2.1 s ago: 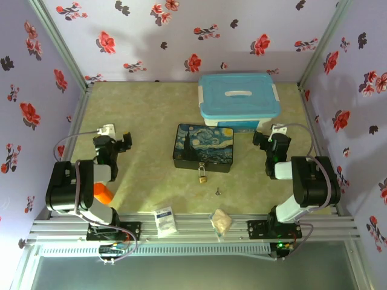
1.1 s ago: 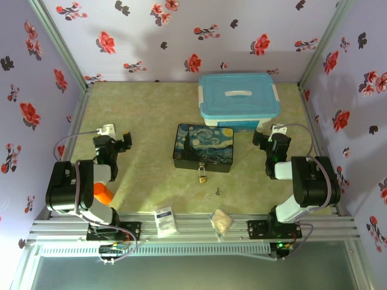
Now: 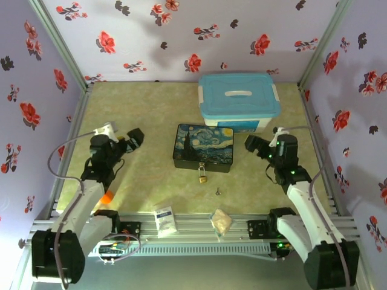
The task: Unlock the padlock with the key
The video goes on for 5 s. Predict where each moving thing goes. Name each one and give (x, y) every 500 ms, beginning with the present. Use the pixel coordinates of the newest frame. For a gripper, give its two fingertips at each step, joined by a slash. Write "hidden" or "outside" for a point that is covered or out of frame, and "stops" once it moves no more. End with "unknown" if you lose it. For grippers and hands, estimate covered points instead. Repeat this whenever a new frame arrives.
robot's left gripper: (124, 137)/(140, 130) (165, 160)/(181, 159) (176, 170)/(192, 170) (174, 169)/(190, 168) (174, 169)/(190, 168) (174, 169)/(190, 168) (173, 169)/(190, 168) (174, 169)/(190, 168) (177, 168)/(193, 167) stops
robot's right gripper: (250, 138)/(268, 144) (223, 178)/(238, 178) (211, 190)/(221, 188) (212, 194)/(221, 192) (216, 194)/(223, 193) (218, 194)/(227, 193) (222, 194)/(228, 193) (225, 192)/(226, 192) (230, 190)/(230, 190) (222, 190)/(222, 190) (228, 194)/(233, 193)

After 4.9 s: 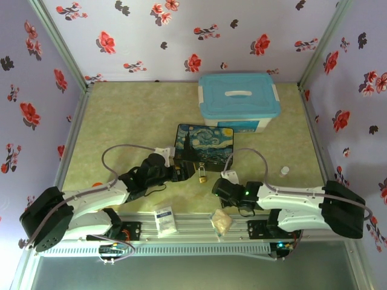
small metal key: hidden hidden hidden hidden hidden hidden (227, 182) (210, 184) (204, 183) (203, 181) (203, 180)
robot's left gripper: (180, 169)/(195, 167) (180, 170)/(195, 168) (180, 169)/(195, 167) (180, 169)/(196, 167) (181, 169)/(196, 167) (181, 170)/(196, 167) (182, 166)/(197, 165) (195, 163)/(203, 167) (203, 171)/(208, 173) (204, 171)/(209, 172) (206, 173)/(208, 174)
robot's right gripper: (227, 194)/(228, 194) (230, 193)/(239, 192) (223, 192)/(232, 192) (224, 193)/(230, 193) (226, 195)/(232, 196) (228, 195)/(229, 195) (229, 188)/(229, 188) (210, 187)/(211, 186) (203, 186)/(203, 186) (204, 183)/(204, 183) (205, 181)/(205, 181)

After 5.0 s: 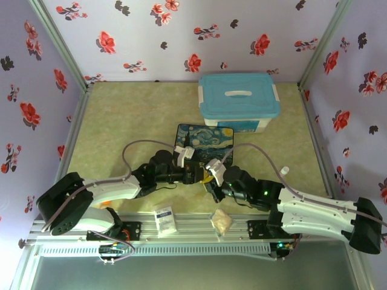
small metal key: (203, 180) (202, 179) (193, 169) (185, 157) (182, 155) (180, 155) (178, 155) stops
robot's left gripper: (206, 173)/(208, 174) (207, 173)/(207, 173) (191, 156)/(191, 156) (185, 148)/(185, 148) (180, 144)/(180, 144) (179, 145)/(179, 145) (178, 145)/(178, 145) stops
robot's right gripper: (205, 181)/(205, 181) (203, 182)/(208, 176) (195, 169)/(207, 162) (190, 157)/(194, 154) (182, 153)/(183, 152) (180, 152)/(180, 151) (180, 152)/(180, 152) (177, 156)/(177, 156) stops

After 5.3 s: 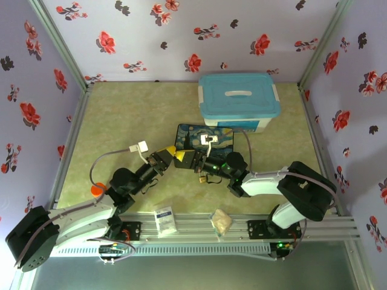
small metal key: (175, 155) (189, 159) (204, 163) (219, 167) (221, 174) (220, 179) (221, 181) (223, 181) (220, 183) (217, 182) (215, 178)
robot's left gripper: (175, 147)/(175, 147) (169, 148)/(174, 147) (172, 157)/(188, 155) (189, 176)/(204, 176) (200, 178)/(211, 178) (207, 179)/(208, 179) (204, 178)/(212, 178) (206, 178)/(211, 178) (208, 178)/(210, 178) (209, 176)/(211, 176) (209, 175)/(210, 174)
robot's right gripper: (177, 154)/(177, 154) (182, 155)/(182, 155) (205, 157)/(206, 157) (222, 169)/(222, 169) (223, 173)/(223, 173) (223, 179)/(224, 179) (224, 181)/(224, 181) (226, 182)/(226, 182) (223, 185)/(223, 185) (218, 182)/(218, 182) (218, 178)/(218, 178)

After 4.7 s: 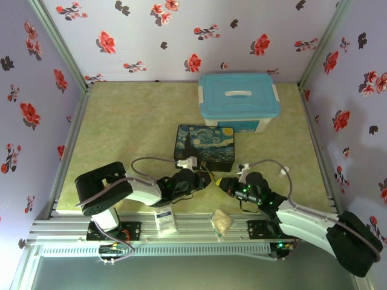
small metal key: (216, 181) (215, 178) (214, 177) (214, 175) (214, 173) (215, 170) (212, 167) (210, 165) (211, 166) (210, 170) (208, 175)
brass padlock: (209, 173) (208, 172) (207, 170) (207, 168) (207, 167) (207, 165) (205, 163) (203, 161) (204, 163) (204, 166) (203, 170)
robot's left gripper: (210, 176)/(211, 175) (209, 174)/(210, 174) (210, 173)/(211, 172) (210, 171)/(211, 170) (211, 170)/(211, 169) (211, 167)/(211, 167) (210, 167)/(211, 166) (208, 164)/(208, 164) (207, 166)/(208, 165) (208, 170)/(208, 169) (205, 173)/(206, 173)
robot's right gripper: (218, 181)/(218, 182) (218, 178)/(218, 178) (216, 179)/(216, 179) (217, 175)/(217, 176) (218, 174)/(218, 174) (218, 168)/(218, 168) (214, 167)/(214, 167) (211, 163)/(211, 163) (210, 165)/(211, 166) (215, 170)/(222, 172) (210, 183)/(217, 179)

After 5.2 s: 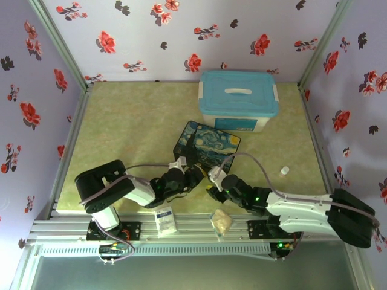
small metal key: (207, 176) hidden hidden hidden (207, 178) hidden hidden hidden hidden hidden (186, 178)
brass padlock: (202, 171) (200, 171) (197, 171) (198, 171) (202, 173) (200, 173) (196, 172) hidden hidden hidden (181, 173)
Starry Night tin box: (206, 147) (203, 147) (201, 147) (202, 147) (204, 148) (201, 148) (197, 148) (194, 148) (190, 148) stops
robot's left gripper: (205, 175)/(205, 174) (204, 175)/(204, 174) (203, 173)/(204, 173) (203, 174)/(204, 173) (206, 177)/(206, 176) (203, 178)/(205, 176) (198, 178)/(205, 175) (197, 175)/(198, 175) (187, 175)/(189, 174) (181, 175)/(185, 175) (173, 177)/(178, 177)
robot's right gripper: (209, 185)/(215, 178) (209, 180)/(214, 173) (207, 174)/(211, 169) (207, 173)/(207, 172) (209, 178)/(209, 178) (207, 179)/(207, 179) (203, 179)/(203, 178) (199, 183)/(203, 180) (206, 178)/(212, 175) (211, 173)/(218, 171) (209, 174)/(215, 172)

